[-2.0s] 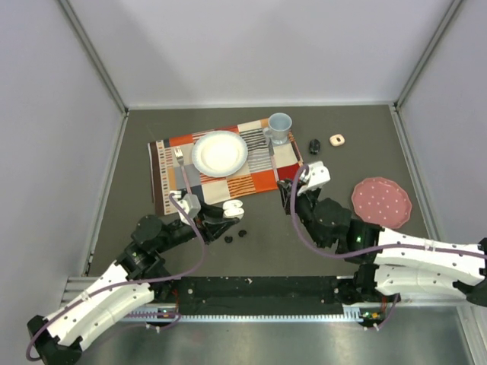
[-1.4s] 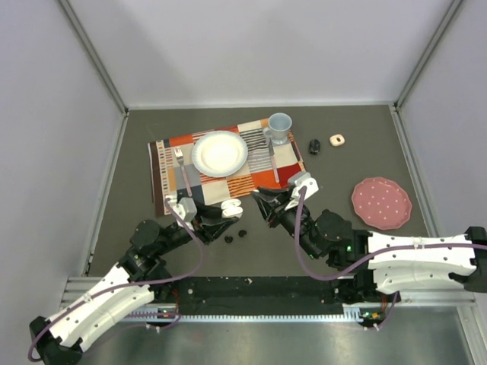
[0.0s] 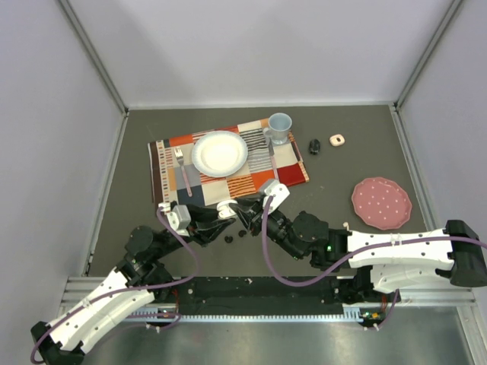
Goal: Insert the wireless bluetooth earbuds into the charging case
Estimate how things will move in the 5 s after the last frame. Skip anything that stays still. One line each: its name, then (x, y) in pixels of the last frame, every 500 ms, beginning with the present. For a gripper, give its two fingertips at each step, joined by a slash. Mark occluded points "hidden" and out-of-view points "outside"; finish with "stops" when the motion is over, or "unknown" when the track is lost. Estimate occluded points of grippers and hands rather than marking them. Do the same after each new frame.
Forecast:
white charging case: (227, 209) (226, 209) (224, 211) (223, 211) (223, 211) (223, 211) (223, 211) (222, 210) (220, 209) (217, 206) (208, 204)
white earbud: (231, 207) (229, 207) (228, 209) (227, 209) (226, 209) (226, 209) (226, 209) (225, 210) (225, 210) (223, 208) (213, 205)
robot's left gripper: (231, 211)/(234, 218) (230, 211)/(234, 218) (229, 212)/(232, 219) (228, 212)/(231, 219) (227, 211)/(230, 218) (227, 212)/(231, 218) (227, 211)/(230, 218) (226, 211)/(229, 217) (225, 210)/(228, 216) (222, 208)/(226, 214) (207, 200)/(212, 205)
robot's right gripper: (232, 201)/(234, 199) (230, 203)/(233, 200) (229, 205)/(232, 202) (228, 205)/(230, 202) (227, 205)/(229, 202) (226, 206)/(229, 203) (226, 207)/(228, 204) (226, 207)/(228, 204) (226, 210)/(229, 206) (221, 217)/(244, 191) (262, 165)/(288, 160)

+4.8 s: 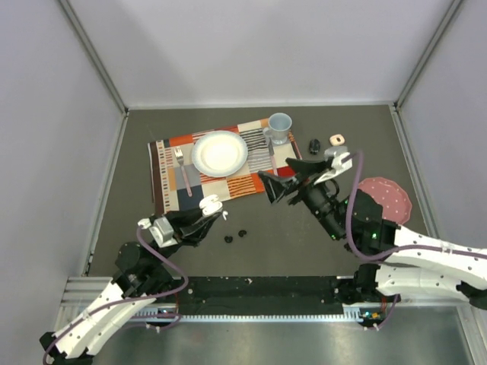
white charging case: (211, 205) (201, 202) (192, 200) (190, 200) (185, 198) (180, 196) (179, 195) stops
white earbud: (216, 206) (206, 203) (197, 200) (196, 201) (190, 199) (186, 196) (184, 195) stops
robot's left gripper: (214, 205)/(219, 211) (186, 190)/(192, 195) (194, 200)/(200, 205) (194, 202)/(200, 208) (186, 199)/(193, 203) (182, 197)/(189, 201) (180, 196)/(187, 200) stops
robot's right gripper: (259, 171)/(285, 159) (243, 201)/(266, 197) (230, 203)/(255, 203) (234, 198)/(256, 203) (221, 201)/(239, 205) (221, 208)/(234, 210) (221, 209)/(232, 210) stops

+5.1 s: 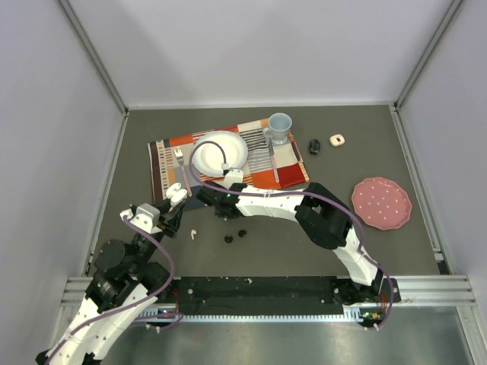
white charging case: (177, 194) (177, 194) (178, 194) (182, 194) (196, 197) (201, 197) stops
white earbud: (182, 195) (182, 195) (183, 195) (187, 195) (202, 198) (207, 198) (208, 197) hidden hidden hidden hidden
white earbud: (224, 215) (225, 215) (225, 215) hidden (253, 176) (242, 181) (222, 191) (204, 194) (198, 197) stops
robot's left gripper: (178, 195)/(185, 198) (178, 195)/(185, 198) (178, 195)/(185, 199) (184, 195)/(190, 200) (200, 197)/(205, 202) (205, 197)/(210, 203) stops
robot's right gripper: (224, 211)/(229, 212) (225, 211)/(228, 212) (232, 208)/(235, 208) (241, 187)/(244, 187) (256, 172)/(258, 172) (247, 175)/(250, 174) (224, 188)/(227, 186) (206, 191)/(209, 189) (199, 194)/(201, 192) stops

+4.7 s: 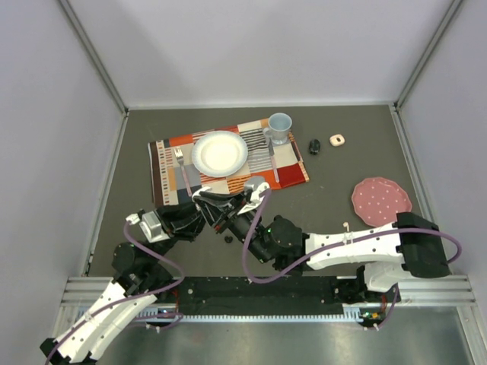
white charging case: (202, 196) (200, 196) (198, 195) (196, 195) (197, 195) (198, 196) (202, 199) (207, 202) (216, 207) (228, 213) (234, 218)
white earbud: hidden hidden hidden hidden hidden hidden (208, 200) (213, 203) (222, 208) (233, 216) (237, 221)
white earbud: (196, 199) (195, 200) (194, 200) (193, 201) (194, 201) (197, 202) (200, 204) (204, 207) (213, 211) (224, 218) (228, 221)
robot's left gripper: (209, 197)/(213, 203) (208, 197)/(212, 203) (205, 196)/(210, 202) (203, 196)/(208, 201) (204, 196)/(209, 202) (205, 197)/(210, 202) (206, 199)/(211, 204) (208, 202)/(213, 207) (222, 209)/(226, 215) (231, 216)/(234, 223) (236, 220)/(238, 227)
robot's right gripper: (197, 194)/(199, 192) (197, 192)/(199, 191) (195, 194)/(198, 192) (194, 195)/(197, 193) (190, 199)/(198, 193) (187, 203)/(200, 192) (199, 194)/(213, 179) (241, 167)/(265, 164) (251, 180)/(274, 179) (243, 191)/(265, 190) (232, 202)/(253, 200)

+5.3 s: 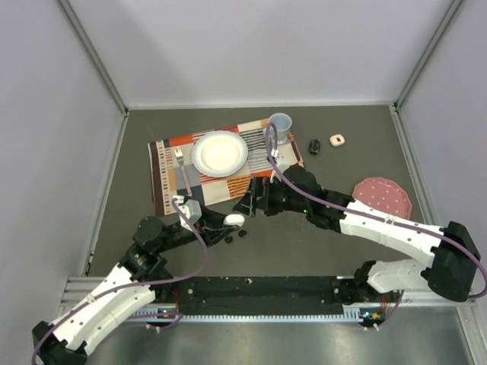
white charging case: (234, 220) (247, 212) (261, 205) (268, 205) (268, 209) (267, 211) stops
robot's left gripper: (236, 218)/(238, 225) (242, 211)/(245, 216) (261, 209)/(265, 210) (268, 210)/(272, 210) (269, 213)/(273, 212) (266, 213)/(275, 212) (256, 211)/(269, 211) (240, 190)/(257, 193) (201, 189)/(224, 195) (168, 198)/(193, 201) (164, 203)/(189, 204)
robot's right gripper: (234, 208)/(253, 204) (263, 189)/(287, 191) (296, 186)/(319, 192) (298, 187)/(322, 193) (305, 184)/(328, 192) (312, 182)/(334, 192) (311, 184)/(335, 193) (332, 168)/(353, 184) (331, 143)/(347, 163) (332, 127)/(346, 146) (336, 127)/(348, 144)

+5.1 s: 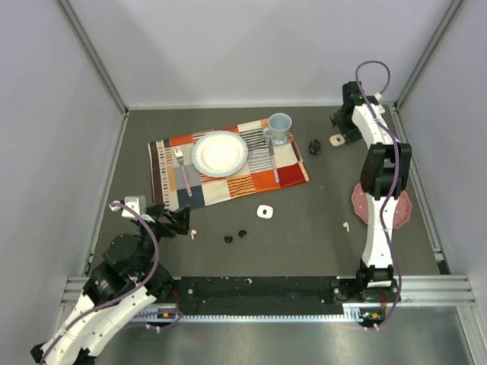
beige charging case: (337, 140) (337, 140) (337, 140) (337, 141) (333, 140) (318, 152) (288, 168) (263, 182) (254, 184) (251, 181) (250, 181)
robot's left gripper: (163, 203)/(189, 204) (162, 204)/(188, 205) (161, 205)/(187, 205) (163, 204)/(188, 205) (173, 197)/(196, 201) (196, 189)/(217, 199) (224, 183)/(242, 196) (242, 187)/(259, 202) (246, 181)/(261, 191) (248, 181)/(258, 186) (246, 179)/(259, 186)
robot's right gripper: (336, 128)/(347, 143) (336, 135)/(346, 148) (337, 137)/(344, 148) (337, 139)/(343, 147) (336, 129)/(342, 138) (321, 141)/(326, 149) (284, 167)/(288, 174) (263, 174)/(266, 182) (255, 177)/(258, 185) (252, 174)/(255, 181) (251, 175)/(253, 182)

